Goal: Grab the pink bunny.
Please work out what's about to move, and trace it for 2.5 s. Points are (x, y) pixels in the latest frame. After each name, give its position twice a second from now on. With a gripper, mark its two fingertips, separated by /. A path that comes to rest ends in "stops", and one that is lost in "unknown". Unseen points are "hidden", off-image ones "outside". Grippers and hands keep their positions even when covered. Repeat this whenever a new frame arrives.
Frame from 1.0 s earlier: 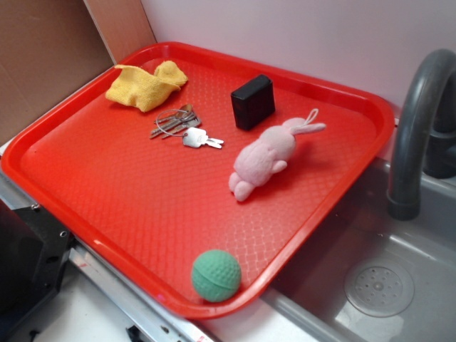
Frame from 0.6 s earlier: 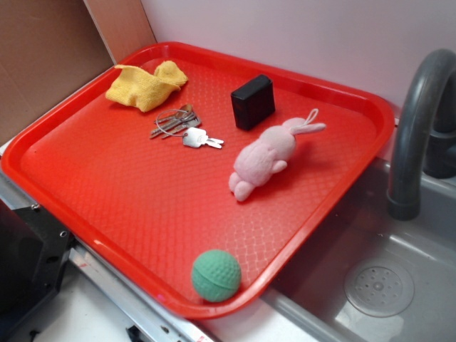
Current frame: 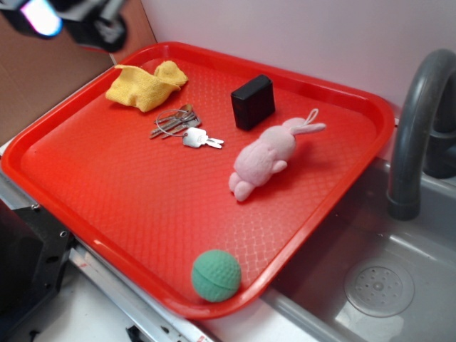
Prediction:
pink plush bunny: (267, 155) (269, 154) (277, 152) (285, 151) (255, 122) (168, 50)
robot's right gripper: (71, 36)/(121, 47) (187, 94)/(241, 111) (246, 138)/(298, 162) (267, 156)/(316, 182) (258, 154)/(291, 170) (186, 55)/(214, 59)

